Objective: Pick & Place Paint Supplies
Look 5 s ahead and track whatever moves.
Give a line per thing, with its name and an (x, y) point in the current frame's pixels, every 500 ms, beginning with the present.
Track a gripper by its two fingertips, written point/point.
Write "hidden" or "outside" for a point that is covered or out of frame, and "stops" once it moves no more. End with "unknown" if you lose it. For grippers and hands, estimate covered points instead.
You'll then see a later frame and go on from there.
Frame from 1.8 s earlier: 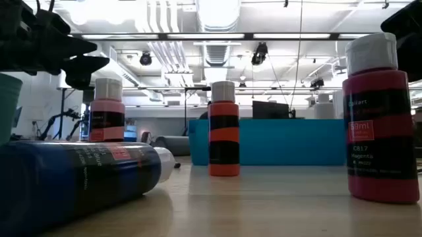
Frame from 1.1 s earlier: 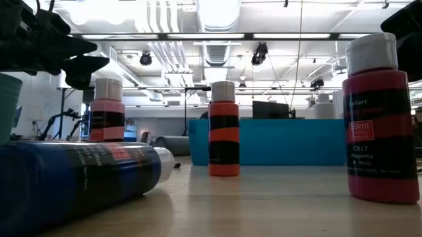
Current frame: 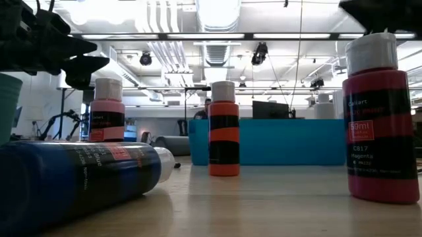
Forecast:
robot's left gripper: (108, 65)/(96, 51) (108, 65)/(96, 51) (110, 67)/(99, 53) (114, 75)/(112, 64) (110, 80)/(114, 72) stops
robot's right gripper: outside outside outside outside outside outside outside outside outside outside (294, 8)/(302, 14)

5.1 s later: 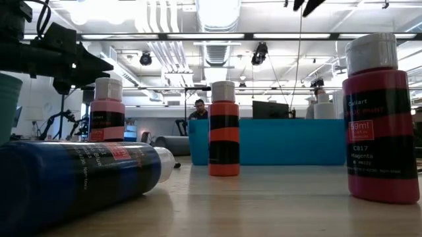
robot's right gripper: (294, 14)/(303, 20) (303, 39)/(314, 42) (314, 52)/(328, 54) (318, 58)/(331, 60) (318, 72)/(333, 73) (319, 84)/(331, 84) (313, 92)/(327, 92) (314, 98)/(326, 98) (315, 101)/(328, 101) (317, 102)/(327, 102) (319, 102)/(325, 102)

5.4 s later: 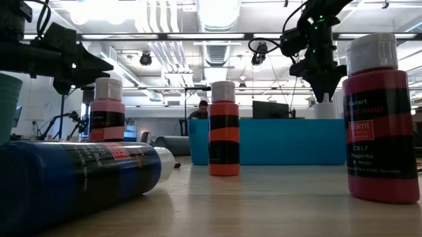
white paint bottle: (324, 126) (324, 126) (323, 120) (315, 105) (306, 90) (297, 76) (290, 77) (291, 96) (289, 112) (295, 122) (295, 122)
robot's right gripper: (319, 102)/(325, 102) (319, 102)/(325, 102) (321, 95)/(327, 96) (310, 76)/(316, 78) (304, 56)/(310, 58) (295, 39)/(300, 43) (289, 50)/(294, 53) (286, 66)/(291, 69) (286, 83)/(291, 85) (290, 93)/(295, 94) (288, 89)/(298, 92)

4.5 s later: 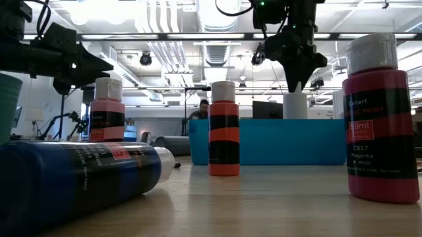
robot's right gripper: (290, 93)/(295, 94) (288, 89)/(298, 92) (284, 69)/(298, 77) (236, 9)/(243, 23) (230, 42)/(238, 49) (223, 81)/(231, 84) (220, 108)/(227, 109) (218, 123)/(226, 124) (217, 133)/(225, 134) (218, 141)/(225, 142) (219, 144)/(225, 145)

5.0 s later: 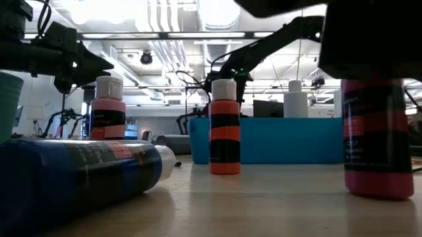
magenta paint bottle: (375, 119) (366, 121) (356, 121) (345, 122) stops
robot's right gripper: (219, 144)/(225, 145) (220, 145)/(226, 146) (221, 144)/(226, 145) (228, 144)/(230, 144) (226, 145)/(228, 145) (225, 146)/(229, 147) (225, 152)/(230, 152) (228, 153)/(229, 152) (229, 152)/(229, 152) (226, 145)/(226, 145) (227, 143)/(228, 143)

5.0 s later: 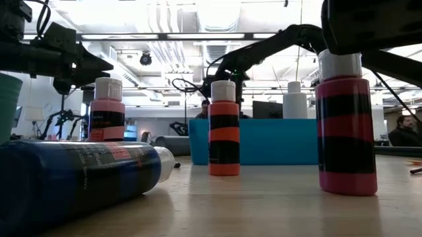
thin black paintbrush: hidden hidden hidden hidden (213, 83) (204, 17) hidden hidden hidden hidden hidden
robot's left gripper: (110, 80)/(114, 71) (110, 80)/(114, 71) (110, 80)/(114, 71) (111, 76)/(115, 67) (122, 55)/(122, 40) (157, 8)/outside outside outside outside outside outside
robot's right gripper: (227, 143)/(228, 143) (219, 124)/(219, 124) (218, 111)/(218, 111) (221, 112)/(221, 112) (201, 66)/(201, 66) outside outside stops

